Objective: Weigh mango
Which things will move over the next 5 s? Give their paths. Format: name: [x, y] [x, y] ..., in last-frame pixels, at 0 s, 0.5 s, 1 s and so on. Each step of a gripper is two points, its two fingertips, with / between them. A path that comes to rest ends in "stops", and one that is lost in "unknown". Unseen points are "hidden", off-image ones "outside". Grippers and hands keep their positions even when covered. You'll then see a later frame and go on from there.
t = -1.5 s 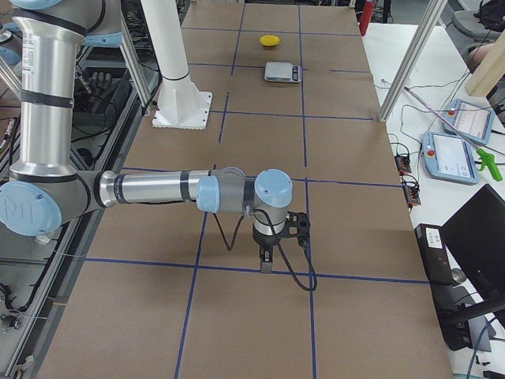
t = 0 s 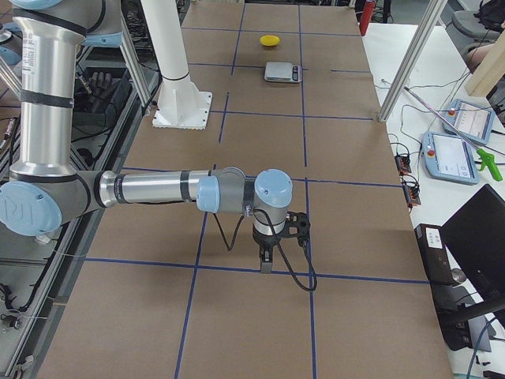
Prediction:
yellow mango: [270, 40] [270, 40] [270, 40] [270, 40] [270, 40] [269, 41] [271, 45] [278, 54] [281, 61] stops
right gripper: outside outside outside [275, 38]/[275, 33] [272, 42]/[272, 37] [270, 44]/[270, 38] [272, 48]/[272, 43] [279, 58]/[279, 53] [283, 65]/[283, 60] stops

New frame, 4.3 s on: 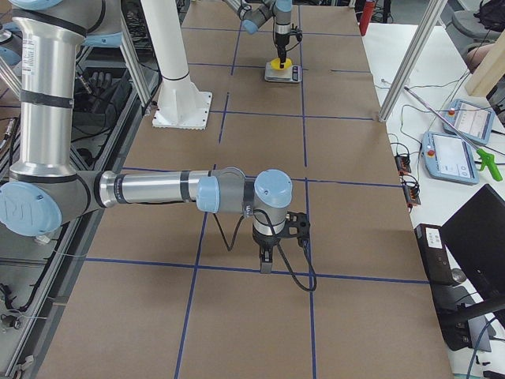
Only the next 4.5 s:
right gripper: [282, 68]/[282, 62] [282, 68]/[282, 62] [284, 65]/[284, 58] [287, 58]/[287, 52] [292, 42]/[292, 36] [298, 15]/[298, 10] outside outside outside outside

